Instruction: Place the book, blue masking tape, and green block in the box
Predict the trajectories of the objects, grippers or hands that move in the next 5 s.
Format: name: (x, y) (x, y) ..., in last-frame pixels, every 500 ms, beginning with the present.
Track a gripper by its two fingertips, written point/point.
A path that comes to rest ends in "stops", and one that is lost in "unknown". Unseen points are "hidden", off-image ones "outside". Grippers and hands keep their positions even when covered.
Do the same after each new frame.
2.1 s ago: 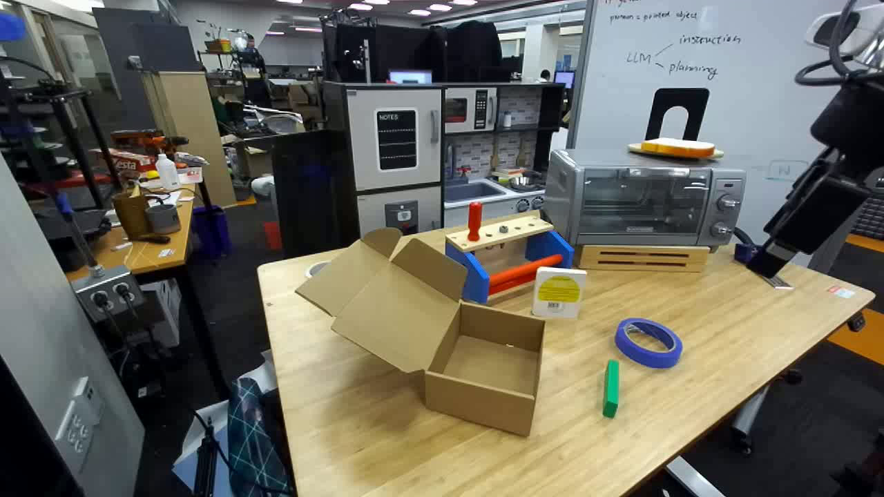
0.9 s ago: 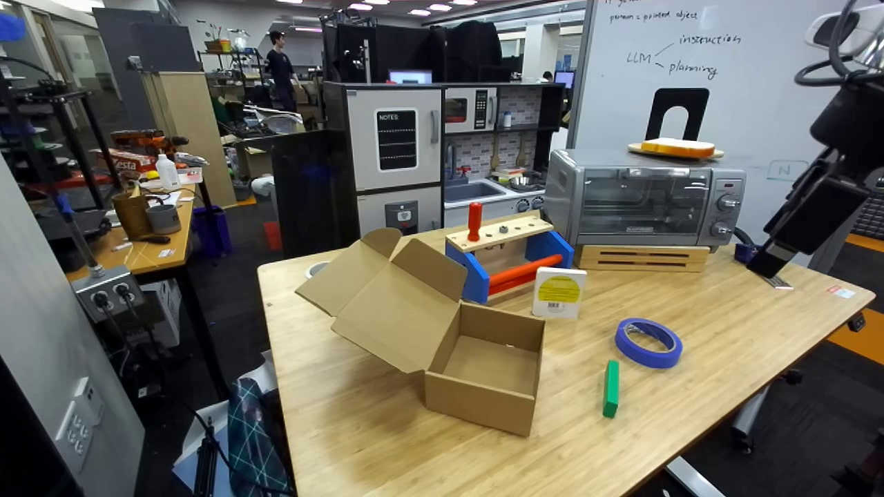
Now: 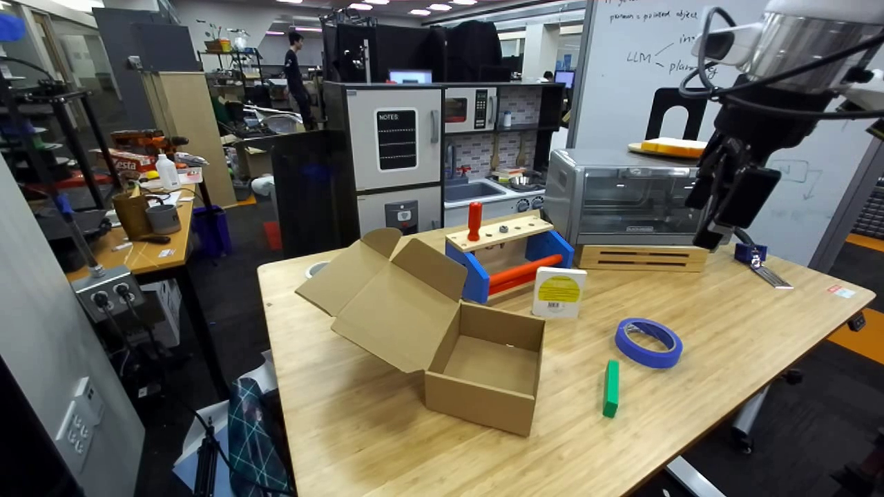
gripper: (692, 206)/(703, 243) (655, 201)/(664, 236) (622, 197)/(639, 229) (617, 196)/(634, 225) (617, 198)/(634, 227) (611, 208)/(633, 233) (584, 204)/(604, 227) (571, 218)/(588, 240) (566, 223)/(583, 245) stops

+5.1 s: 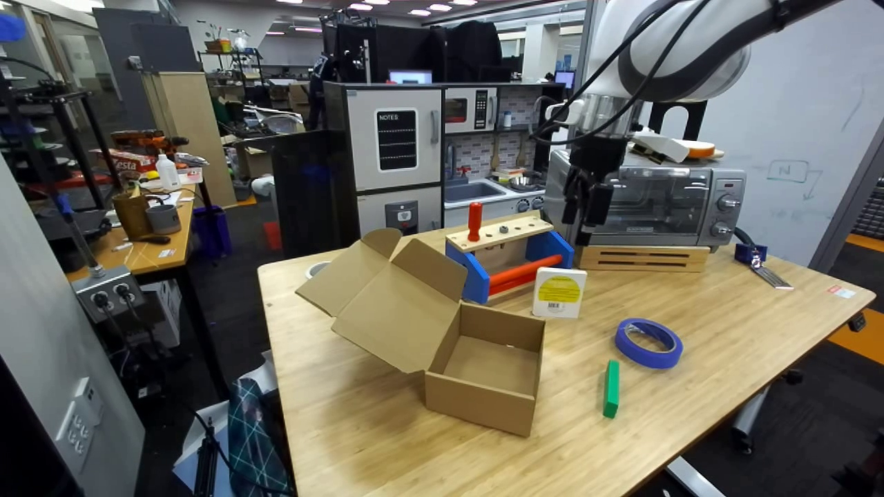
gripper: (567, 224)/(581, 244) (570, 226)/(583, 246) (571, 245)/(581, 264) (563, 250)/(573, 269) (564, 265)/(575, 284) (564, 266)/(574, 285) (565, 263)/(574, 282) (562, 268)/(570, 286) (560, 274)/(569, 290) (562, 282)/(566, 289) (560, 284)/(561, 287)

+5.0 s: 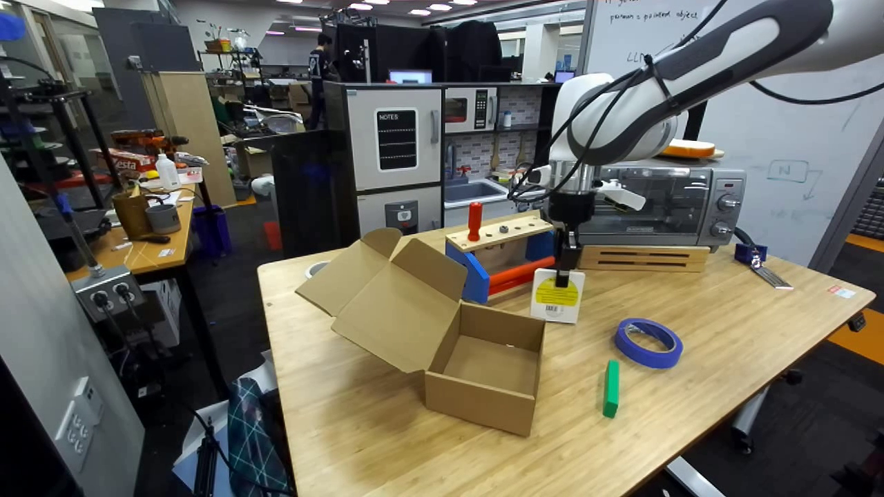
small white and yellow book: (557, 297) (562, 276) (577, 258) (564, 257) (551, 257) (532, 267) (507, 284) (506, 293) (511, 300) (508, 311) (510, 324)
gripper: (560, 284)/(561, 287) (565, 264)/(566, 267) (581, 245)/(583, 248) (577, 238)/(579, 241) (553, 241)/(556, 245) (538, 250)/(541, 255) (510, 269)/(512, 274) (508, 277)/(509, 282) (513, 285)/(513, 290) (510, 294)/(510, 299) (514, 307)/(514, 312)

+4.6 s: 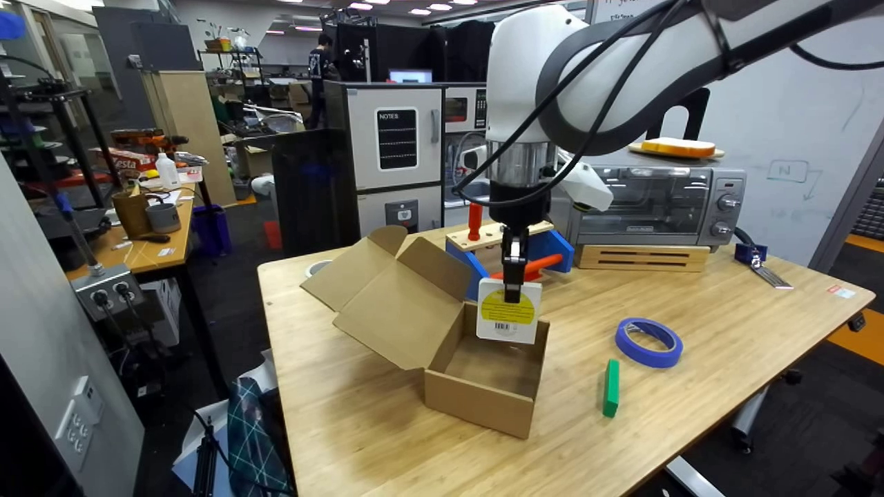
small white and yellow book: (508, 312) (511, 328) (498, 330) (495, 328) (494, 326) (494, 324) stops
gripper: (511, 296)/(511, 301) (514, 311)/(513, 316) (501, 317)/(500, 321) (492, 313)/(491, 317) (493, 313)/(491, 317) (497, 310)/(496, 314) (501, 304)/(497, 317) (505, 294)/(498, 318) (504, 289)/(498, 314) (537, 240)/(539, 266) (596, 252)/(604, 279)

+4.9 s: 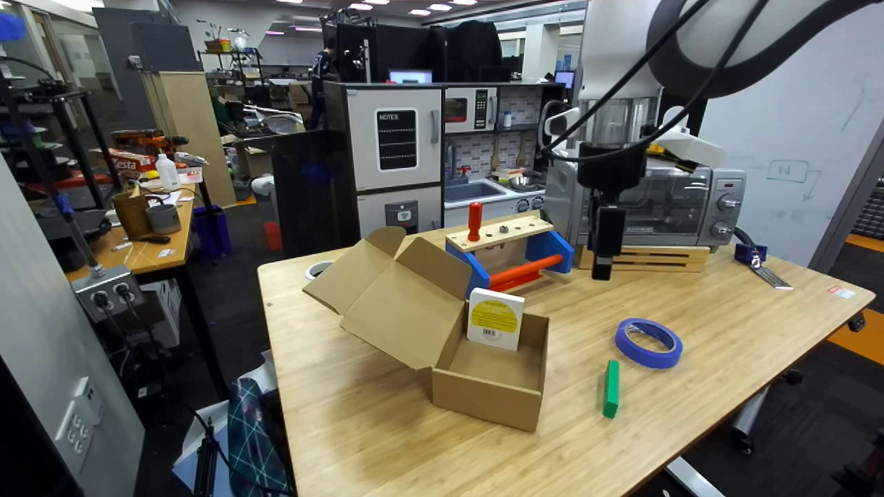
gripper: (592, 250)/(599, 276) (615, 254)/(621, 280) (645, 270)/(642, 295) (648, 260)/(639, 282) (647, 277)/(635, 296) (642, 283)/(629, 302) (651, 301)/(635, 319) (647, 311)/(629, 328) (636, 329)/(616, 342) (644, 334)/(625, 347) (654, 332)/(633, 344)

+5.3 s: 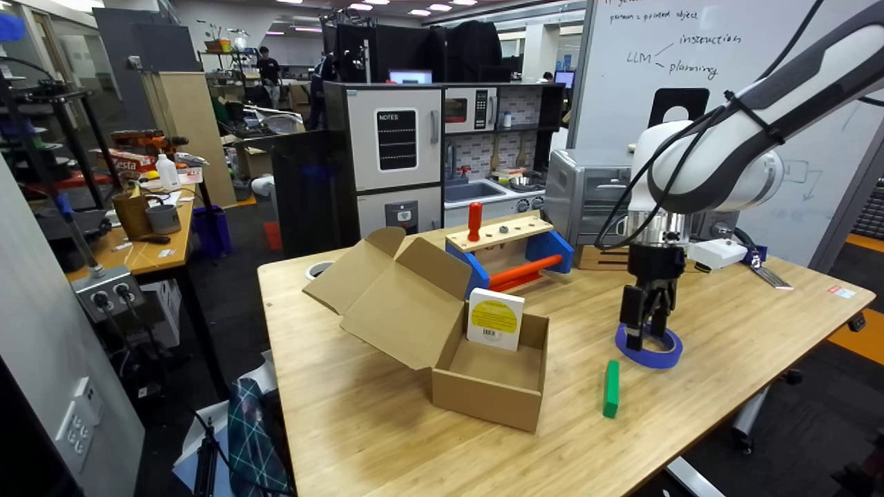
blue masking tape roll: (648, 342) (648, 342) (648, 342) (648, 342) (648, 342) (648, 342) (648, 342) (647, 335) (646, 320) (624, 298) (604, 285)
gripper: (656, 336)/(636, 349) (646, 334)/(629, 348) (653, 344)/(641, 364) (660, 344)/(651, 366) (659, 341)/(650, 363) (659, 343)/(651, 365) (657, 354)/(652, 369) (651, 359)/(649, 366) (645, 343)/(643, 347) (625, 305)/(625, 311) (602, 299)/(604, 306)

